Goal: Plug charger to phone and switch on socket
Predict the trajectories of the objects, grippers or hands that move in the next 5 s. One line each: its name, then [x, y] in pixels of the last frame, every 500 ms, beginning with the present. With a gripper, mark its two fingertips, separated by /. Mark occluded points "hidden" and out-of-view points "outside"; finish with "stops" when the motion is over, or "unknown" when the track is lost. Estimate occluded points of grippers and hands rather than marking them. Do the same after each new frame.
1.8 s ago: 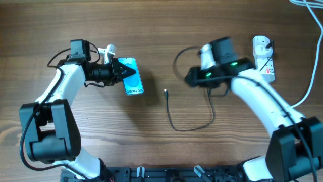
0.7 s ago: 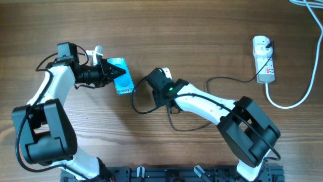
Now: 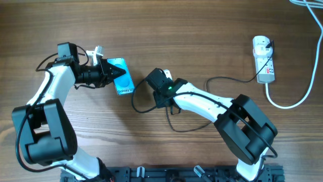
black charging cable: [212, 98] [204, 98] [206, 98] [214, 96] [215, 97] [215, 97] [208, 98] [200, 98] [196, 98] stops
robot's right gripper: [164, 97]/[167, 96] [148, 105]/[148, 105] [140, 106]/[140, 106] [178, 93]/[179, 93] [169, 94]/[176, 95] [169, 97]/[175, 97] [152, 104]/[152, 104] [133, 109]/[133, 109] [129, 106]/[129, 106] [128, 103]/[128, 103] [131, 100]/[131, 100]

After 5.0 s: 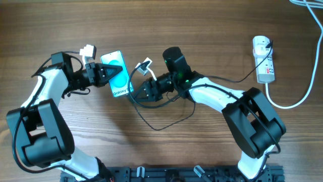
blue-screen Galaxy phone: [117, 74] [117, 74] [117, 74] [116, 73] [115, 72] [113, 71] [113, 71] [117, 71] [124, 76] stops
robot's left gripper: [121, 68]/[121, 68] [121, 68]/[121, 68] [121, 68]/[121, 68] [121, 68]/[121, 68] [119, 67]/[119, 67] [117, 66]/[117, 66] [118, 66]/[118, 66] [121, 65]/[121, 65] [128, 71]/[128, 71] stops
robot's right gripper: [131, 100]/[131, 100] [131, 102]/[130, 102] [130, 101]/[130, 101] [128, 100]/[128, 100] [127, 99]/[127, 99] [122, 98]/[122, 98] [122, 97]/[122, 97] [124, 96]/[124, 95] [125, 79]/[131, 77] [130, 101]/[133, 100] [128, 104]/[128, 103]

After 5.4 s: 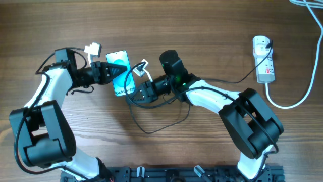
blue-screen Galaxy phone: [121, 73] [121, 72] [125, 75] [125, 76] [123, 76] [131, 80] [138, 81] [152, 80] [160, 80] [163, 80] [165, 79]
black charging cable: [195, 98] [195, 98] [196, 100] [196, 100] [197, 99] [200, 100] [204, 100] [208, 100] [211, 100] stops
robot's left gripper: [126, 68]/[126, 68] [125, 67]/[125, 67] [128, 70]/[128, 69] [129, 71]/[129, 71] [129, 72]/[129, 69] [129, 73]/[131, 70] [127, 75]/[132, 72] stops
robot's right gripper: [127, 101]/[127, 101] [126, 98]/[126, 98] [126, 86]/[129, 84] [128, 86]/[130, 85] [129, 84]/[129, 84] [137, 87]/[137, 87] [142, 86]/[142, 86] [157, 82]/[158, 82] [161, 86]/[163, 87] [160, 86]/[169, 86] [154, 85]/[172, 85]

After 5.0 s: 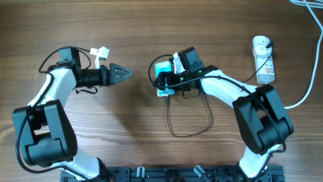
blue-screen Galaxy phone: [165, 79] [165, 79] [172, 80] [182, 81] [187, 79] [191, 76] [195, 72] stops
robot's right gripper: [154, 85]/[172, 85] [154, 85]/[172, 86] [160, 85]/[179, 87] [168, 89]/[189, 91] [175, 88]/[197, 89] [173, 83]/[194, 78] [180, 81]/[203, 76] [179, 79]/[202, 79] [190, 71]/[212, 75] [208, 70]/[210, 71] [210, 69]/[221, 73]

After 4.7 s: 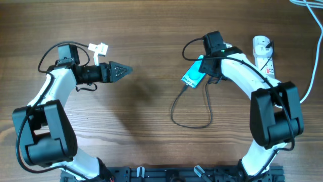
blue-screen Galaxy phone: [196, 72] [196, 72] [192, 70] [181, 67] [176, 66] stops
robot's left gripper: [124, 70]/[131, 69] [124, 70]/[131, 69] [124, 70]/[131, 69] [124, 70]/[131, 69] [124, 70]/[131, 69] [123, 70]/[131, 70] [101, 78]/[120, 78] stops
robot's right gripper: [206, 68]/[221, 73] [222, 72]/[222, 72] [208, 70]/[208, 70] [186, 71]/[194, 72] [181, 76]/[199, 78] [246, 33]/[274, 42] [295, 50]/[316, 69] [270, 63]/[287, 81] [267, 65]/[278, 85] [281, 64]/[290, 86] [276, 56]/[286, 77]

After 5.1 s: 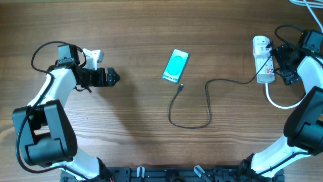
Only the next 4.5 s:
robot's right gripper: [275, 55]/[285, 76] [278, 56]/[289, 77] [276, 60]/[285, 81] [275, 60]/[287, 81] [266, 61]/[281, 79] [279, 54]/[295, 73] [276, 59]/[294, 75] [274, 60]/[292, 75] [272, 56]/[288, 72] [271, 57]/[287, 73]

